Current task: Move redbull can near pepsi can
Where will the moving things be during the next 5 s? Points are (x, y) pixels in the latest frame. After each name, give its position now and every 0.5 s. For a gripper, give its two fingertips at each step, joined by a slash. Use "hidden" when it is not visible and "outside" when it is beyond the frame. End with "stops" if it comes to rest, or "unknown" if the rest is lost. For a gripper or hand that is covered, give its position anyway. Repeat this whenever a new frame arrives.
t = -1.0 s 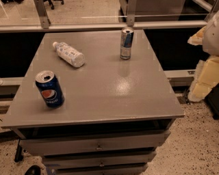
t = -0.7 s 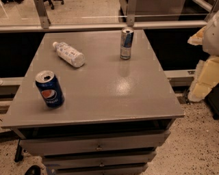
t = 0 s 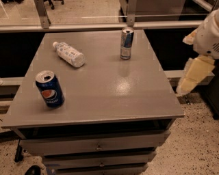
slim Red Bull can: (127, 43) (127, 43) (127, 43) (127, 43) (127, 43) (127, 43) (125, 44) (124, 45) (123, 46) (119, 45) (115, 45)
robot gripper with yellow fingers: (180, 92)/(184, 41) (166, 80)/(178, 38) (152, 68)/(172, 36) (139, 59)/(162, 37) (128, 54)/(147, 35) (118, 51)/(132, 33) (114, 49)/(124, 36) (113, 48)/(120, 39) (115, 48)/(120, 40) (111, 46)/(116, 37) (107, 46)/(112, 37)

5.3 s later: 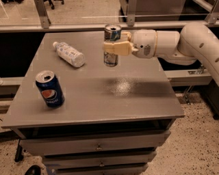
slim Red Bull can: (112, 45) (94, 48) (77, 50) (72, 60) (70, 69) (67, 73) (64, 78) (64, 81) (65, 83) stops
blue Pepsi can: (50, 89) (50, 89) (50, 89) (50, 89) (50, 89) (48, 90) (47, 91) stops
robot gripper with yellow fingers: (104, 46)/(109, 36) (86, 50)/(91, 38) (69, 55)/(73, 41) (63, 64)/(68, 50) (63, 73)/(66, 58) (60, 78)/(63, 63) (57, 83)/(60, 67) (58, 87)/(58, 69) (69, 95)/(52, 68) (83, 87)/(69, 56) (98, 79)/(85, 44)

